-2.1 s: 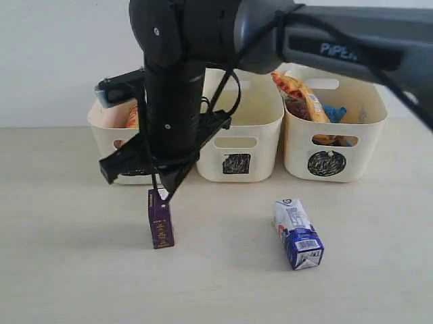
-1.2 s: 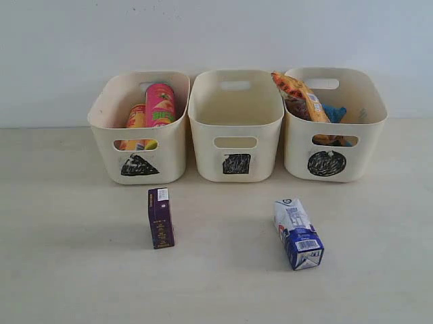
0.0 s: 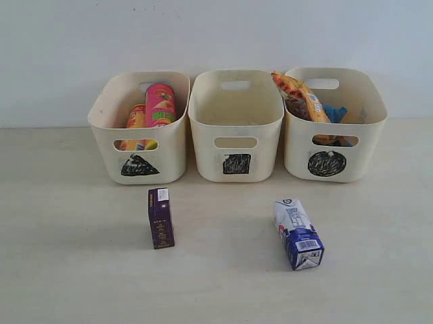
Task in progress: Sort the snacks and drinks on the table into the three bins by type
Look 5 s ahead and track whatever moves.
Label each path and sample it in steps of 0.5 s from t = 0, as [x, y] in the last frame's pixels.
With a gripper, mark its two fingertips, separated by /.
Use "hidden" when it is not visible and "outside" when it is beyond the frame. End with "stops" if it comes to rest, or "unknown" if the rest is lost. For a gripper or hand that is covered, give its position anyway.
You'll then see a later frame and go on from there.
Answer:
robot's left gripper: outside outside outside outside outside outside outside outside outside [88, 172]/[129, 184] [137, 192]/[192, 203]

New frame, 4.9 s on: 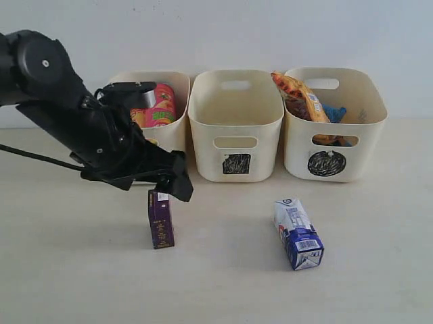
purple drink carton: [161, 218] [161, 218] [159, 218] [157, 219] [162, 137] [200, 80] [229, 85] [238, 133] [244, 153] hidden hidden
robot's left gripper: [135, 188]/[190, 197] [129, 206]/[184, 219] [137, 224]/[183, 233] [152, 223]/[169, 227] [150, 156]/[168, 161] [194, 78]/[212, 81] [229, 91]/[245, 95] [221, 98]/[257, 108] [220, 91]/[225, 93] [210, 146]/[213, 147] [264, 210]/[267, 212]

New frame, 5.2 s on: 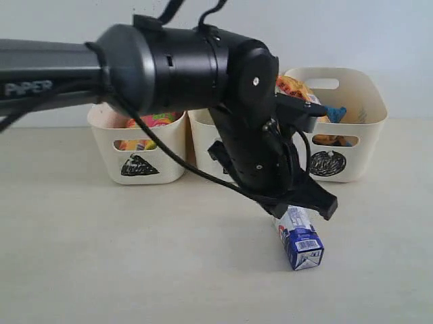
blue and white milk carton: [298, 234] [298, 234] [283, 231] [262, 229] [262, 231] [262, 230] [264, 201] [268, 129] [248, 93] [220, 122] [225, 152]
robot's left gripper: [279, 215]/[282, 216] [298, 201]/[314, 208] [282, 203]/[338, 222] [278, 213]/[323, 228] [263, 186]/[285, 229] [260, 199]/[272, 240] [261, 230]/[266, 253] [266, 171]/[278, 194] [236, 70]/[259, 84] [207, 75]/[251, 96] [198, 102]/[200, 103]

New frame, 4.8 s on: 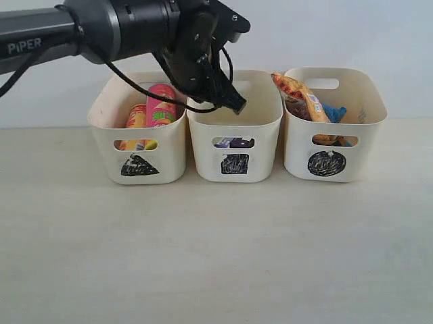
robot's left gripper: [201, 95]/[206, 99] [172, 125]/[174, 127] [116, 140]/[119, 141] [100, 168]/[102, 170] [79, 175]/[82, 177] [41, 186]/[43, 188] [38, 184]/[40, 186] [38, 184]/[40, 186] outside outside outside

